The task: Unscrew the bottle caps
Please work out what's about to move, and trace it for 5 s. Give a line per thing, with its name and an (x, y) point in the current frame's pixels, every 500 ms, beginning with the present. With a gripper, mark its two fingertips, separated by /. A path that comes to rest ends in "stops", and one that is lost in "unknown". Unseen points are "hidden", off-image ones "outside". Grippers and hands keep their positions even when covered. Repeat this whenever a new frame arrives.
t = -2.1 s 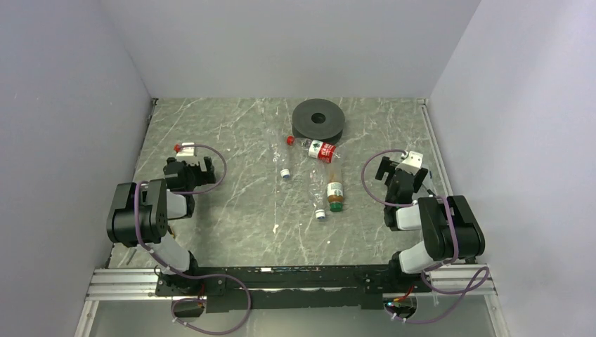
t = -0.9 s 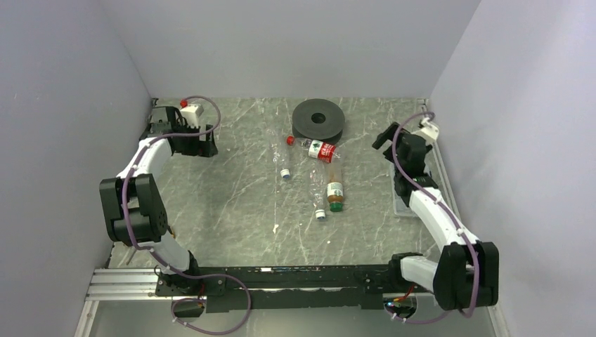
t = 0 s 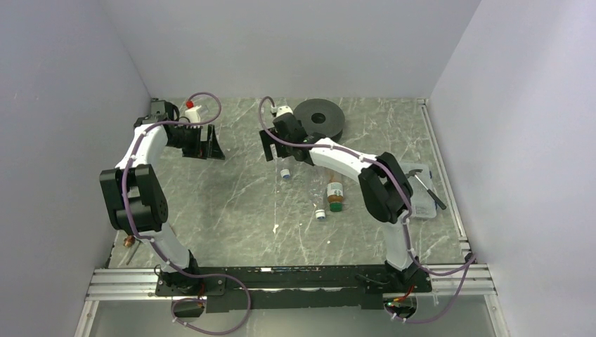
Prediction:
clear plastic bottle: (281, 156) (280, 157) (278, 157) (262, 142) (247, 146) (232, 150) (227, 158) (224, 152) (218, 139) stops
blue and white bottle cap: (286, 174) (285, 175) (280, 177) (277, 171) (272, 176) (260, 177) (255, 183) (253, 165) (251, 125) (247, 118) (245, 110)
robot's left gripper: (207, 157)/(224, 158) (207, 155)/(224, 156) (203, 145)/(220, 150) (208, 138)/(217, 169) (220, 136)/(224, 161) (240, 143)/(237, 162) (239, 149)/(235, 165) (235, 147)/(234, 162) (229, 139)/(235, 151) (231, 142)/(239, 151) (233, 139)/(241, 148)
robot's right gripper: (268, 153)/(292, 146) (268, 165)/(290, 157) (273, 169)/(284, 164) (262, 163)/(272, 157) (257, 170)/(263, 164) (243, 173)/(249, 168) (237, 181)/(243, 175) (232, 172)/(248, 159) (241, 130)/(264, 123) (241, 117)/(258, 116) (241, 115)/(248, 115)

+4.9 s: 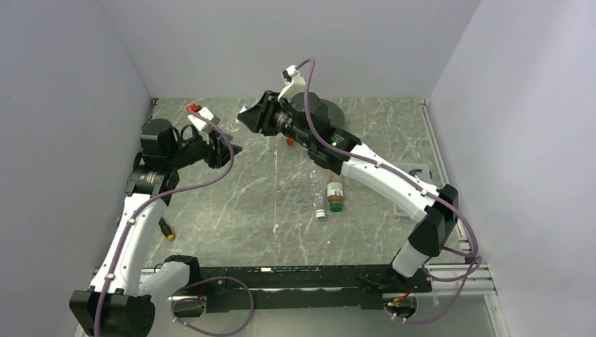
clear plastic bottle: (220, 140) (223, 142) (232, 157) (234, 161) (234, 162) (232, 160) (229, 157) (230, 157) (234, 160) (231, 158) (226, 153)
blue and white bottle cap: (245, 110) (244, 112) (247, 129) stops
robot's left gripper: (233, 139)/(241, 148) (234, 138)/(250, 158) (247, 150)/(252, 175) (251, 164)/(250, 187) (251, 168)/(251, 179) (247, 160)/(251, 171) (246, 157)/(250, 169) (246, 155)/(250, 166) (253, 162)/(253, 174) (253, 164)/(251, 177) (241, 150)/(247, 163)
robot's right gripper: (240, 115)/(249, 115) (238, 118)/(245, 117) (243, 137)/(249, 133) (239, 139)/(244, 134) (241, 140)/(246, 134) (238, 124)/(257, 115) (231, 119)/(248, 115) (233, 118)/(241, 117) (232, 123)/(237, 118) (231, 135)/(244, 116) (237, 114)/(260, 107)

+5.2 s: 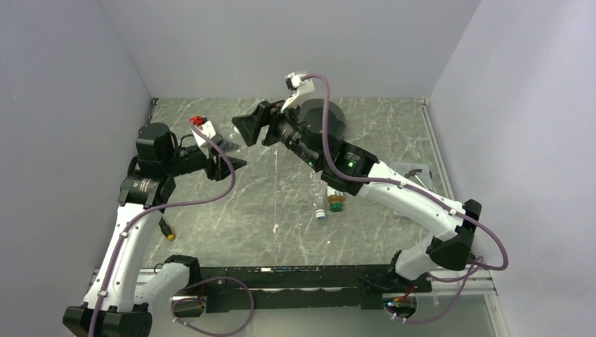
clear plastic bottle: (223, 152) (223, 151) (225, 152) (233, 161) (230, 157) (224, 150) (225, 151) (230, 161) (231, 163) stops
robot's left gripper: (240, 148)/(246, 161) (239, 147)/(246, 160) (241, 148)/(248, 161) (252, 164)/(251, 177) (247, 156)/(250, 169) (239, 144)/(246, 157) (239, 144)/(246, 157) (249, 160)/(250, 174) (251, 167)/(251, 181) (240, 152)/(246, 166) (238, 147)/(245, 161)
robot's right gripper: (234, 119)/(256, 111) (233, 123)/(244, 119) (233, 121)/(242, 118) (239, 135)/(241, 127) (238, 123)/(261, 108) (230, 120)/(254, 114) (234, 119)/(243, 117) (234, 134)/(239, 128) (236, 143)/(250, 121) (230, 117)/(254, 109) (233, 122)/(242, 119)

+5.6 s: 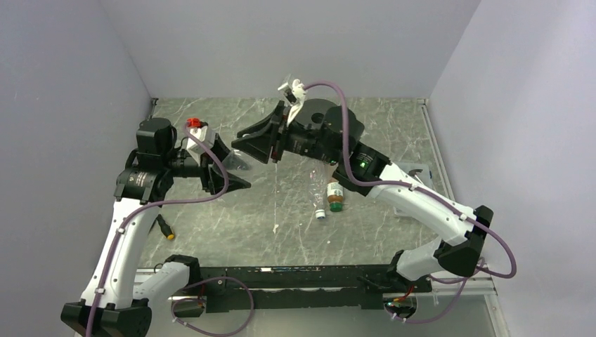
clear plastic bottle: (232, 168) (232, 168) (228, 158) (227, 155) (232, 159) (233, 161) (227, 155) (224, 152) (226, 155) (232, 163) (229, 158)
blue and white bottle cap: (242, 140) (249, 140) (248, 135) (248, 133) (246, 132) (249, 138) (250, 133) (250, 130) (249, 131) (252, 137) (252, 137)
robot's left gripper: (251, 168)/(250, 183) (253, 173)/(249, 188) (245, 154)/(249, 168) (240, 149)/(246, 163) (251, 160)/(252, 174) (253, 167)/(251, 182) (241, 151)/(247, 165) (238, 146)/(245, 159) (245, 154)/(249, 168) (253, 166)/(253, 181) (245, 153)/(250, 168)
robot's right gripper: (233, 142)/(237, 134) (238, 157)/(243, 130) (232, 114)/(261, 105) (235, 121)/(244, 119) (235, 130)/(241, 124) (236, 138)/(248, 116) (236, 114)/(262, 107) (237, 122)/(251, 119) (239, 127)/(247, 123) (240, 145)/(249, 125) (233, 124)/(261, 110)

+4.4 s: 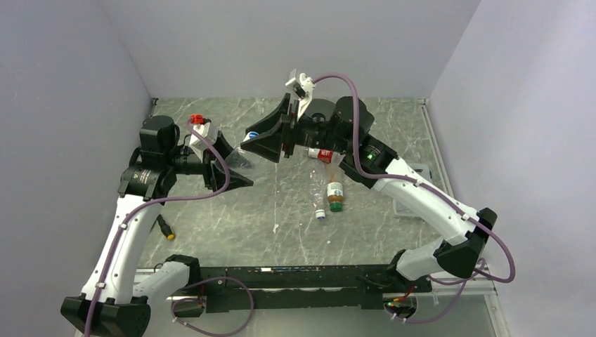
clear plastic bottle: (233, 164) (229, 158) (225, 155) (226, 156) (234, 162) (232, 160) (226, 154) (226, 153) (235, 161) (233, 162) (229, 156)
robot's left gripper: (253, 167)/(253, 182) (246, 154)/(250, 169) (240, 150)/(246, 164) (241, 151)/(247, 165) (253, 166)/(254, 180) (249, 158)/(252, 173) (239, 148)/(246, 162) (238, 147)/(245, 161) (253, 165)/(254, 180) (253, 164)/(253, 178) (242, 150)/(248, 164)
robot's right gripper: (241, 144)/(246, 130) (233, 129)/(260, 113) (231, 124)/(254, 118) (239, 122)/(248, 120) (240, 135)/(244, 128) (242, 124)/(266, 110) (232, 119)/(259, 112) (238, 121)/(247, 119) (244, 137)/(248, 130) (241, 136)/(259, 115) (233, 117)/(262, 110)

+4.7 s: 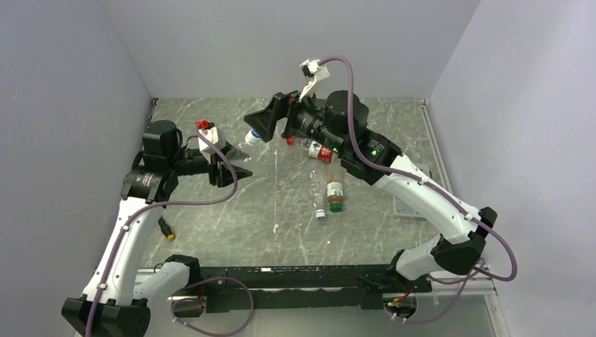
clear plastic bottle: (232, 158) (226, 154) (226, 153) (233, 161) (234, 169) (231, 176) (231, 175) (231, 174) (232, 172) stops
blue and white bottle cap: (253, 136) (251, 132) (250, 130) (252, 134) hidden hidden hidden hidden (353, 219) stops
robot's left gripper: (249, 158)/(252, 172) (240, 148)/(247, 162) (240, 147)/(247, 161) (256, 168)/(255, 182) (255, 173)/(253, 188) (250, 179)/(250, 195) (251, 176)/(251, 192) (251, 175)/(251, 191) (251, 173)/(252, 189) (252, 172)/(253, 187) (252, 169)/(253, 184)
robot's right gripper: (245, 117)/(271, 106) (233, 121)/(258, 117) (237, 123)/(247, 121) (242, 137)/(246, 131) (261, 118)/(267, 112) (330, 170)/(338, 170) (350, 208)/(358, 210) (343, 211)/(362, 217) (330, 172)/(356, 179) (265, 141)/(287, 127) (235, 149)/(251, 135)

